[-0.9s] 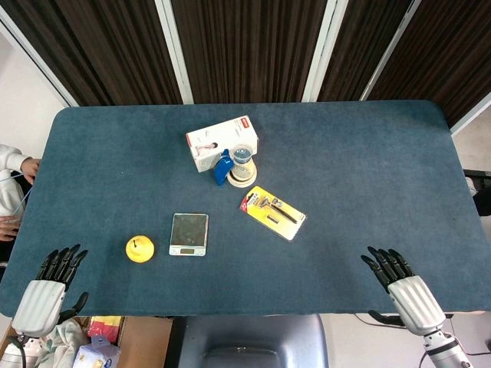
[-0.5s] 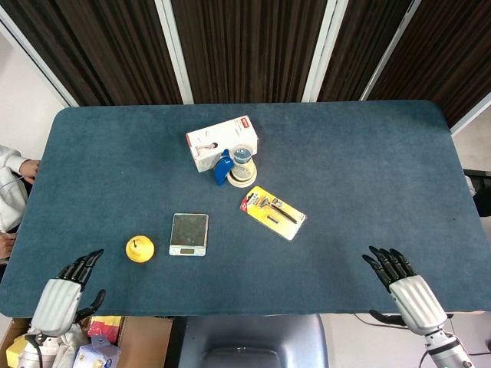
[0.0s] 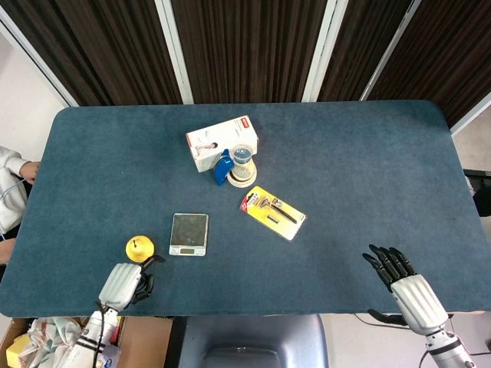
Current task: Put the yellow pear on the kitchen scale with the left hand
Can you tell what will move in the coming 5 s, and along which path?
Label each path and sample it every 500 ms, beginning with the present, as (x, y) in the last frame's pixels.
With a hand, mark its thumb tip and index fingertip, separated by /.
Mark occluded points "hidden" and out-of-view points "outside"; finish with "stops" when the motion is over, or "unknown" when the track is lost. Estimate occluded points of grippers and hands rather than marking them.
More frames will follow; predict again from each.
yellow pear: (140, 249) (140, 249) (140, 249) (140, 249) (140, 248) (140, 248) (140, 248) (140, 248) (139, 248) (136, 234) (164, 212)
left robot hand: (151, 276)/(164, 260) (163, 268)/(174, 247) (164, 269)/(174, 251) (163, 267)/(173, 250) (163, 267)/(173, 248) (169, 266)/(179, 245) (140, 258)/(140, 225) (139, 256)/(138, 218) (145, 256)/(143, 224) (143, 242)/(140, 220) (170, 221)/(169, 199)

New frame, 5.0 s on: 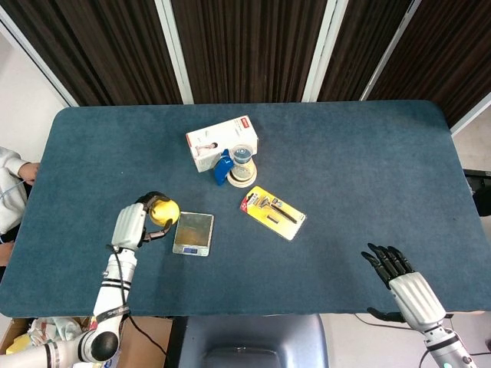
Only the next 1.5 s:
yellow pear: (164, 212) (185, 225) (191, 227) (196, 227)
left robot hand: (170, 221)/(169, 199) (191, 232)/(191, 212) (197, 235)/(194, 203) (199, 238)/(196, 199)
right robot hand: (367, 309)/(361, 252) (373, 309)/(368, 251) (377, 309)/(374, 251) (379, 309)/(376, 251)

